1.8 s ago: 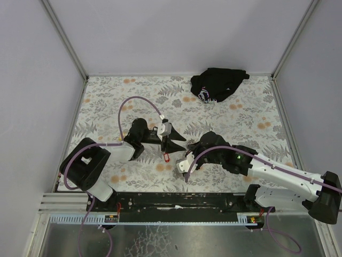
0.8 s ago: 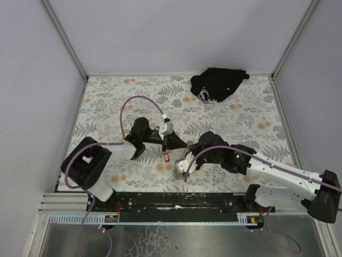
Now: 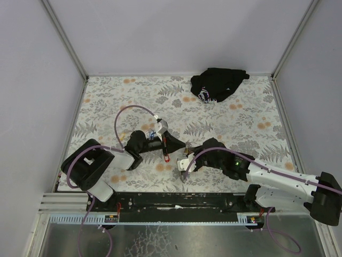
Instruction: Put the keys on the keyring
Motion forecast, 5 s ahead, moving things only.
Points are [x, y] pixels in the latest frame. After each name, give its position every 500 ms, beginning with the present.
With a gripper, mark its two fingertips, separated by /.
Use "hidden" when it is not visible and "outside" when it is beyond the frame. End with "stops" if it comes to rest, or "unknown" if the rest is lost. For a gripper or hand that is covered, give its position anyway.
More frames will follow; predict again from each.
robot's left gripper: [185, 144]/[185, 144] [183, 143]/[183, 143] [182, 141]/[182, 141] [180, 140]/[182, 143] [183, 135]/[184, 142] [187, 140]/[187, 147] [189, 143]/[188, 150] [189, 148]/[189, 149] [189, 146]/[189, 146] [187, 144]/[187, 144] [184, 140]/[184, 140]

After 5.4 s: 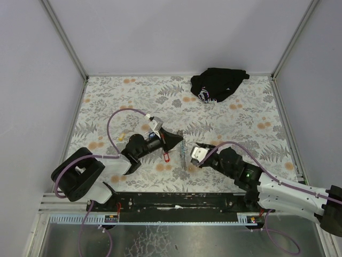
metal keyring holder with blue grip: [183, 150] [185, 151] [187, 152] [187, 152] [187, 152] [189, 154] stops
robot's left gripper: [183, 138]/[183, 138] [183, 137]/[183, 137] [182, 138]/[182, 138] [182, 138]/[182, 138] [183, 138]/[183, 138] [181, 135]/[183, 137] [175, 136]/[180, 140] [182, 150]/[186, 157] [183, 143]/[188, 150] [184, 143]/[187, 147] [186, 146]/[186, 146]

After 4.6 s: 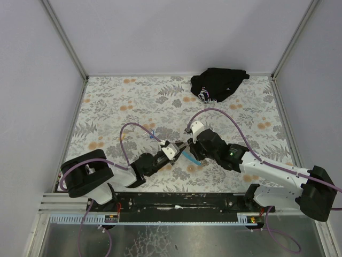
metal keyring holder with blue grip: [191, 154] [191, 155] [193, 155] [189, 156] [188, 159] [188, 162] [189, 163] [189, 162] [188, 164] stops
robot's left gripper: [185, 144]/[186, 146] [186, 146]/[186, 146] [186, 145]/[186, 145] [185, 142]/[185, 142] [187, 145]/[187, 145] [187, 147]/[187, 147] [188, 149]/[188, 149] [188, 149]/[188, 149] [189, 151]/[189, 151] stops
robot's right gripper: [191, 150]/[194, 148] [191, 151]/[194, 148] [192, 151]/[195, 149] [195, 148]/[201, 141] [194, 143]/[198, 137] [191, 149]/[192, 146] [189, 145]/[190, 141] [193, 148]/[196, 141] [192, 152]/[195, 143] [191, 154]/[192, 148] [189, 153]/[190, 149]

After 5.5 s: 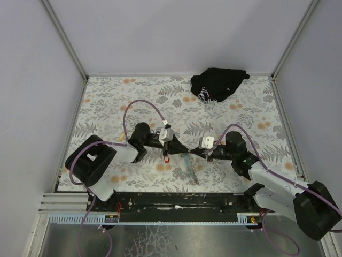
metal keyring holder with blue grip: [190, 165] [189, 165] [182, 164] [179, 163] [186, 161] [188, 163] [185, 164] [183, 164] [187, 160] [187, 163] [189, 164]
key with green tag: [182, 155] [183, 153] [189, 154] [191, 155] hidden hidden hidden hidden hidden [189, 152] [185, 150]
robot's right gripper: [190, 151]/[190, 151] [190, 150]/[190, 150] [190, 150]/[190, 150] [190, 151]/[190, 151] [193, 144]/[196, 141] [189, 154]/[190, 150] [187, 154]/[187, 152] [187, 153]/[187, 153] [190, 147]/[190, 147] [192, 151]/[192, 151] [192, 151]/[192, 151]

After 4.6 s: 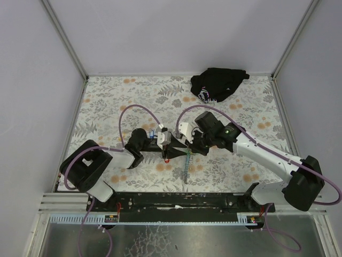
metal keyring holder with blue grip: [188, 163] [188, 164] [188, 164] [188, 165] [188, 163] [188, 160] [187, 151] [186, 130] [177, 128] [179, 130] [180, 130]
key with green tag: [189, 152] [186, 151] [189, 153] [193, 152] [193, 151] [192, 149] [191, 141] [189, 123] hidden hidden hidden
robot's left gripper: [188, 148]/[188, 153] [189, 149]/[189, 152] [190, 151]/[190, 151] [190, 151]/[190, 151] [190, 151]/[190, 151] [189, 149]/[189, 149] [188, 137]/[188, 137] [183, 118]/[183, 118] [176, 114]/[176, 114] stops
robot's right gripper: [193, 151]/[193, 151] [192, 151]/[192, 151] [191, 152]/[191, 152] [192, 152]/[193, 148] [194, 154]/[195, 150] [192, 152]/[194, 147] [187, 156]/[189, 148] [174, 162]/[177, 155] [165, 157]/[170, 151] [161, 152]/[166, 146] [162, 153]/[166, 148]

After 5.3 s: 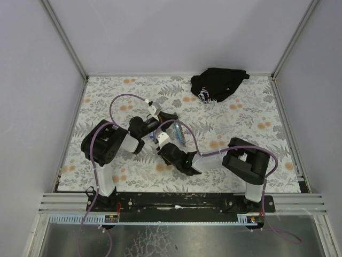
metal keyring holder with blue grip: [180, 131] [179, 130] [180, 133] [179, 142] [177, 152] [176, 159] stops
key with red tag: hidden [177, 165] hidden [202, 157] stops
key with green tag: [177, 116] [179, 119] [181, 123] [181, 130] [178, 140] [179, 145] stops
robot's left gripper: [177, 115]/[177, 115] [177, 116]/[177, 116] [178, 118]/[178, 118] [179, 128]/[179, 128] [177, 140]/[177, 140] [176, 145]/[176, 145] stops
robot's right gripper: [164, 154]/[166, 151] [176, 157]/[177, 157] [191, 160]/[191, 160] [201, 153]/[201, 153] [201, 153]/[201, 153] [200, 151]/[200, 151] [197, 145]/[203, 143] [202, 148]/[208, 146] [201, 149]/[204, 148] [201, 151]/[203, 150] [201, 151]/[203, 151]

